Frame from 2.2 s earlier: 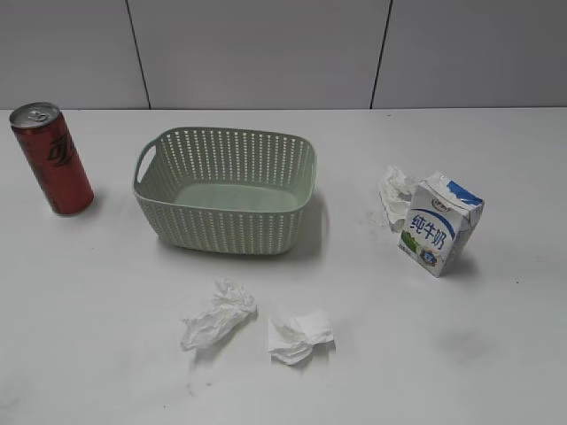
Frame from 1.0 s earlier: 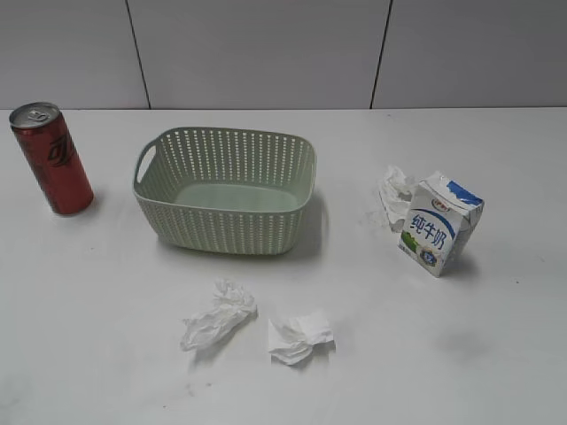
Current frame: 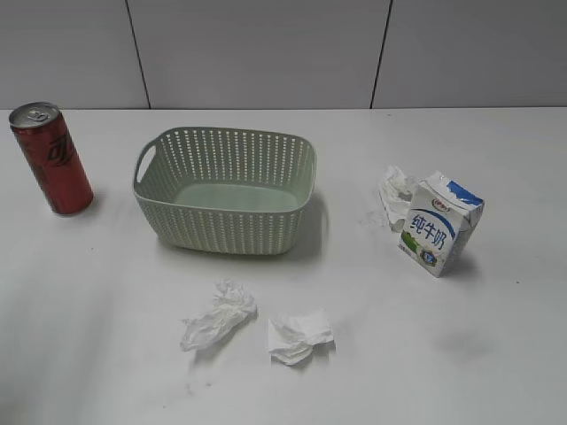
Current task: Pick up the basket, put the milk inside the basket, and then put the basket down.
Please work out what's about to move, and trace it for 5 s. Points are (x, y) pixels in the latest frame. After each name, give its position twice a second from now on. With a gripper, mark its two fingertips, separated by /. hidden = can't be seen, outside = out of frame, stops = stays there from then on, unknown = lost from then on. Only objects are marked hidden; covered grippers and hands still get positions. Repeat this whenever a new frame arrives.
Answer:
green plastic basket: (226, 189) (226, 189) (226, 189) (223, 189) (219, 188) (216, 176) (214, 158) stops
crumpled white tissue: (219, 317) (219, 317) (219, 317) (219, 317) (194, 359) (182, 380) stops
robot's left gripper: outside (76, 97)/(130, 106) (130, 143)/(173, 152) (148, 177)/(182, 184) (158, 182)/(174, 183) (149, 143)/(166, 141) (144, 145)/(162, 143) stops
robot's right gripper: outside outside outside outside outside outside outside outside (536, 180)/outside (488, 208)/(531, 202) (499, 201)/(499, 201)

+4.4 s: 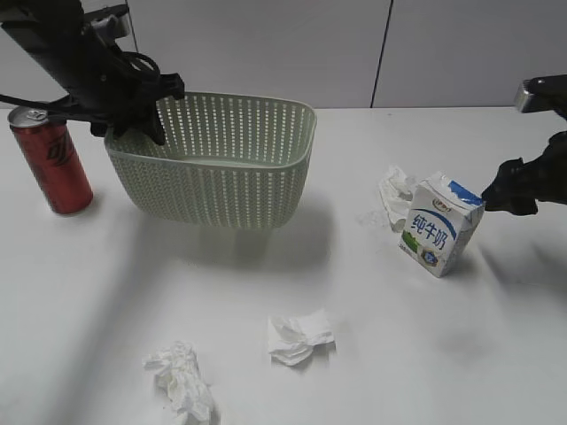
robot's right gripper: (491, 205)/(537, 198) (498, 203)/(498, 203) (479, 193)/(526, 187) (498, 173)/(547, 165) outside outside outside outside outside outside outside

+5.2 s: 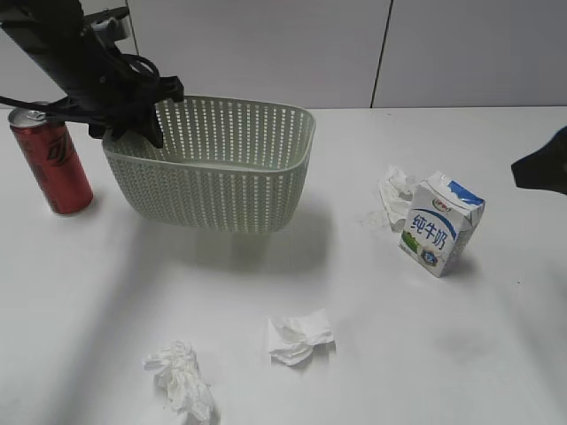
green plastic basket: (211, 163) (211, 162) (212, 161) (212, 161) (212, 159) (213, 156) (212, 160) (215, 166) (221, 169) (227, 172) (228, 181)
white and blue milk carton: (440, 225) (440, 225) (440, 224) (441, 209) (417, 118) (308, 78) (258, 126) (260, 151) (267, 154) (273, 158) (276, 168)
robot's left gripper: (141, 146)/(159, 145) (141, 146)/(159, 144) (141, 145)/(159, 143) (141, 145)/(159, 143) (142, 144)/(160, 142) (144, 138)/(162, 136) (145, 134)/(163, 132) (151, 138)/(151, 138) (153, 137)/(153, 137) (157, 150)/(157, 150) (155, 166)/(171, 164)
robot's right gripper: (520, 175)/outside (433, 200)/(475, 176) (423, 241)/(455, 222) (427, 231)/(446, 220) (405, 129)/(423, 117) (269, 54)/(288, 40) (244, 148)/(259, 133) (240, 121)/(269, 90) outside (556, 99)/outside outside

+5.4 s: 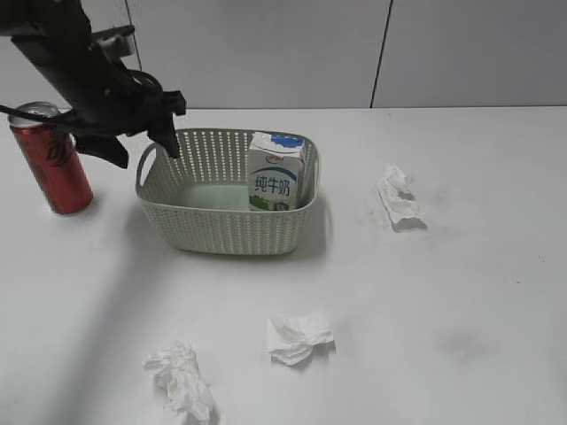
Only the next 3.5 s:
robot's left gripper: (128, 159)/(173, 154) (16, 50)/(77, 45) outside stops

